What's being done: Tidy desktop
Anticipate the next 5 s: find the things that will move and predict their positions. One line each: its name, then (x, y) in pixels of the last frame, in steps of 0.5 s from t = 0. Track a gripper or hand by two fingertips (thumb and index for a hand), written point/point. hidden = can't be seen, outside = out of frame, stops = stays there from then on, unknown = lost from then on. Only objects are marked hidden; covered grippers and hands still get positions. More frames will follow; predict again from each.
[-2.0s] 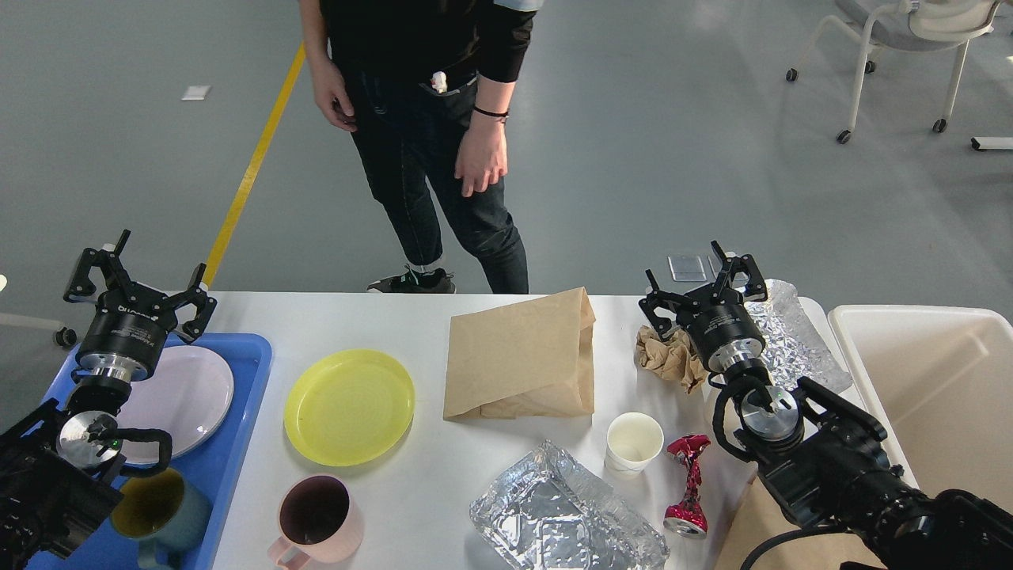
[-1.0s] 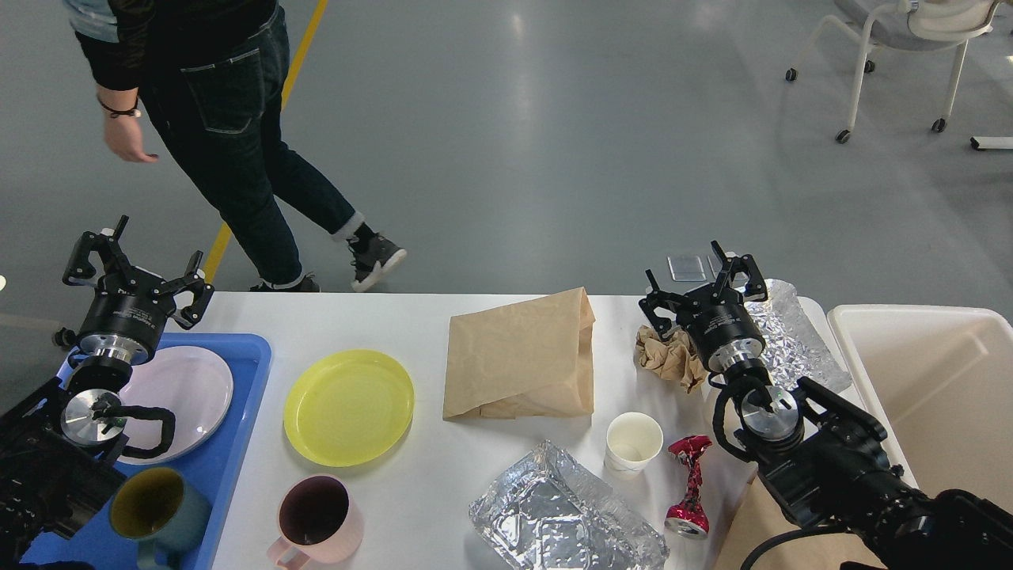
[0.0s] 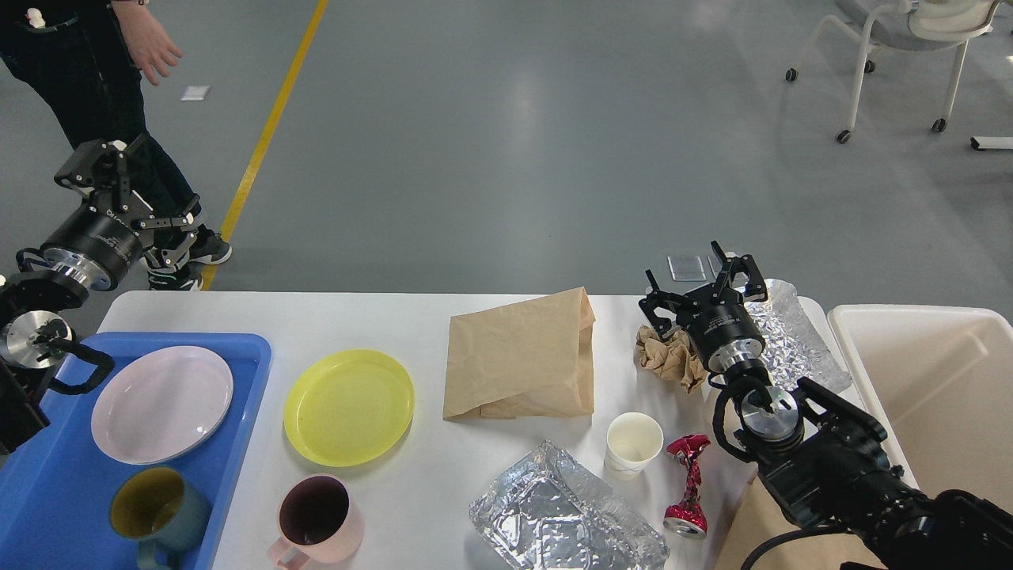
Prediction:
pink mug: (317, 521) (317, 521) (317, 521) (317, 521) (317, 521) (317, 521) (317, 521) (317, 521) (317, 521) (340, 507) (346, 448)
hand on the right: (138, 68)/(157, 84) (40, 125)/(59, 145) (82, 122)/(99, 138) (34, 117)/(55, 125) (1, 122)/(6, 114) outside outside outside outside (27, 150)/(48, 144) (15, 163)/(46, 165)
robot's left gripper: (142, 139)/(189, 194) (154, 225)/(114, 275) (209, 341)/(139, 370) (259, 341)/(185, 349) (307, 399)/(236, 399) (320, 448)/(251, 445) (323, 486)/(252, 484) (309, 504)/(248, 501) (303, 502)/(277, 501) (295, 497)/(295, 497) (311, 443)/(311, 443)

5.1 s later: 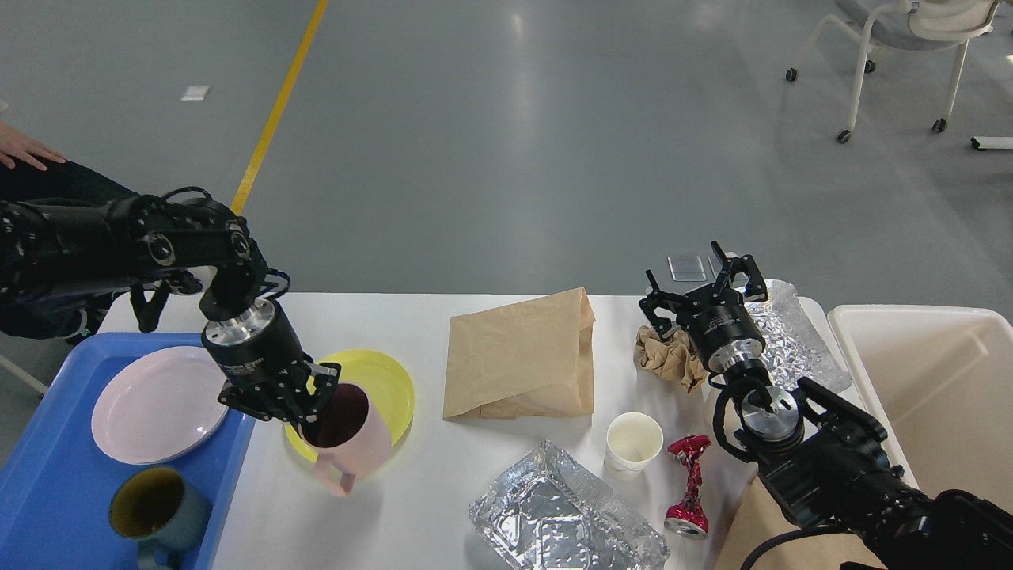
pink mug: (347, 435) (160, 362) (19, 445) (18, 477) (41, 499) (63, 521) (55, 526) stops
robot's left gripper: (299, 422)/(299, 422) (114, 365)/(114, 365) outside outside outside (24, 534)/(2, 544) (45, 528)/outside outside (173, 298)/(101, 317) (266, 322)/(196, 327) (273, 376)/(208, 379)

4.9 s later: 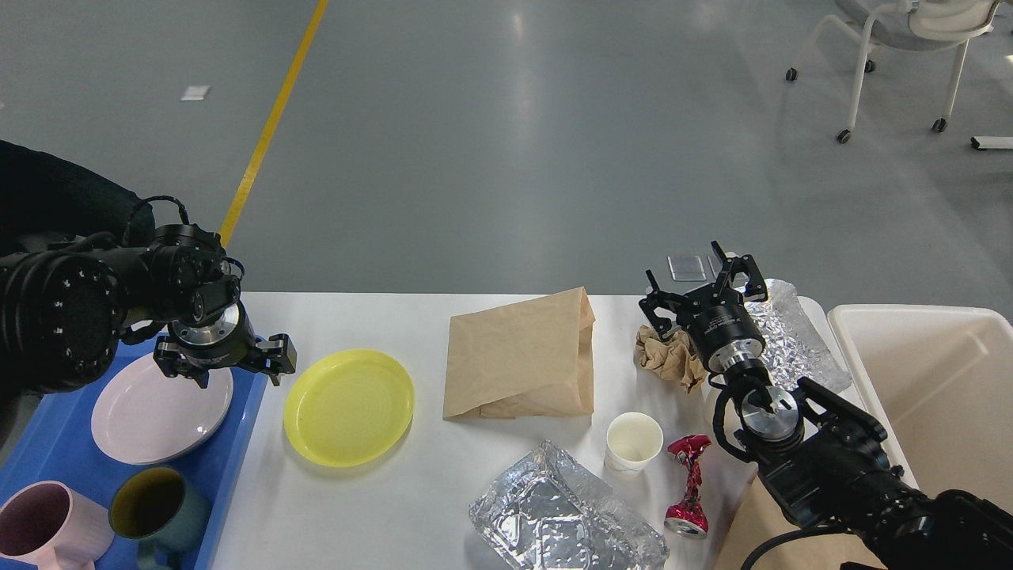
robot's left gripper: (268, 373)/(202, 374) (299, 381)/(237, 389) (288, 377)/(227, 388) (277, 378)/(217, 394) (290, 369)/(232, 387) (300, 385)/(248, 413) (300, 385)/(248, 414) (296, 372)/(248, 406) (304, 375)/(259, 413) (295, 382)/(255, 417) (290, 398)/(264, 420)

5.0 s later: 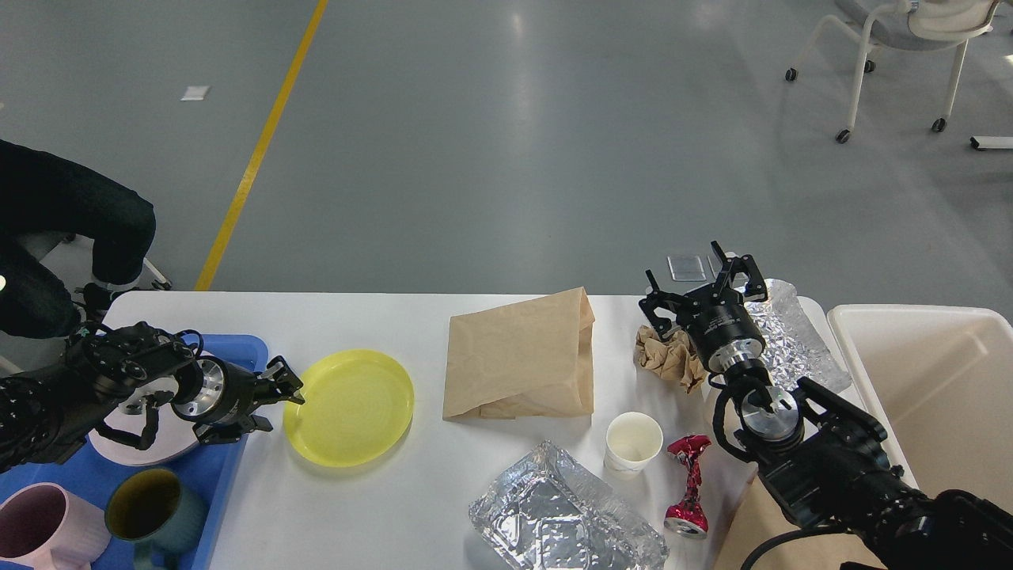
yellow plate: (350, 407) (350, 407) (348, 407) (344, 403) (344, 387) (350, 351) (288, 277) (217, 293) (149, 363) (149, 380) (153, 391)
robot's left gripper: (291, 398)/(264, 420) (282, 417)/(268, 427) (281, 420)/(270, 428) (277, 425)/(275, 426) (278, 418)/(278, 418) (282, 377)/(282, 377) (212, 302)/(212, 302) (123, 330)/(123, 330) (60, 402)/(60, 402) (64, 425)/(64, 425) (72, 437)/(72, 437)

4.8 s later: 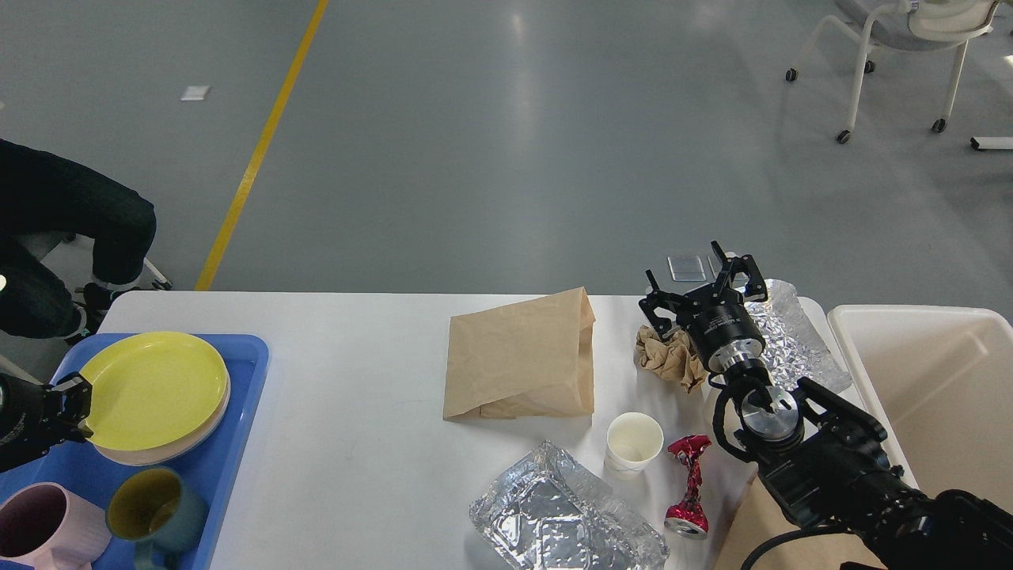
robot's left gripper: (73, 434)/(73, 434) (77, 426)/(67, 435) (96, 409)/(58, 442) (46, 327)/outside (28, 207)/(22, 272) (14, 182)/(78, 231) (100, 214)/(158, 258) (105, 213)/(163, 256) (106, 205)/(167, 247) (156, 223)/(212, 264) (137, 229)/(203, 260)

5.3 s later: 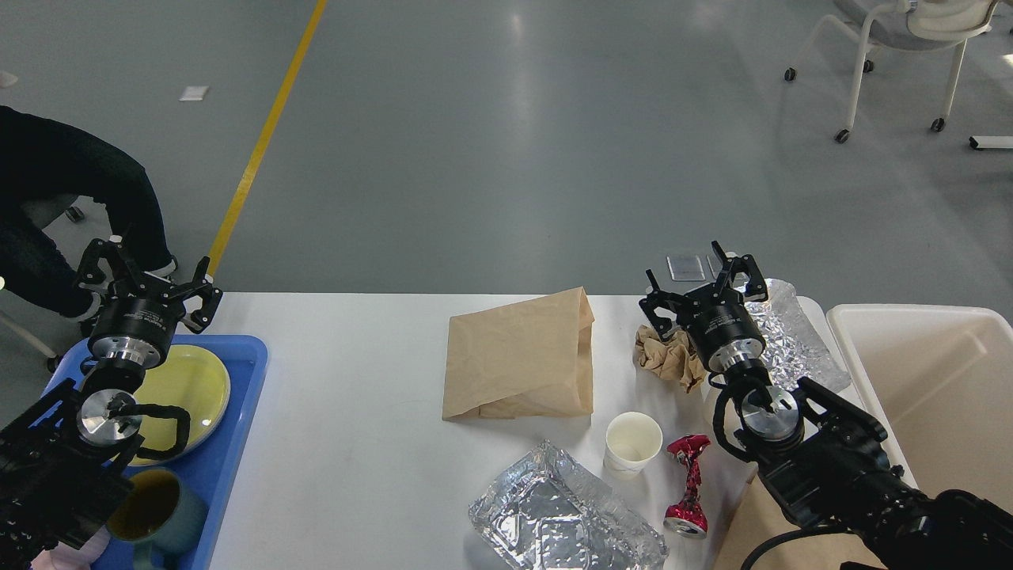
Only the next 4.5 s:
hand on the right: outside outside outside outside (0, 155)/(6, 155) (0, 171)/(8, 177) (0, 174)/(11, 176) stops
robot's right gripper: (711, 242)/(652, 267) (711, 242)/(652, 267) (711, 242)/(652, 267) (712, 240)/(653, 265) (841, 176)/(770, 204) (988, 194)/(903, 218) (921, 160)/(888, 223) (815, 184)/(854, 231) (725, 215)/(779, 247) (722, 237)/(790, 262)

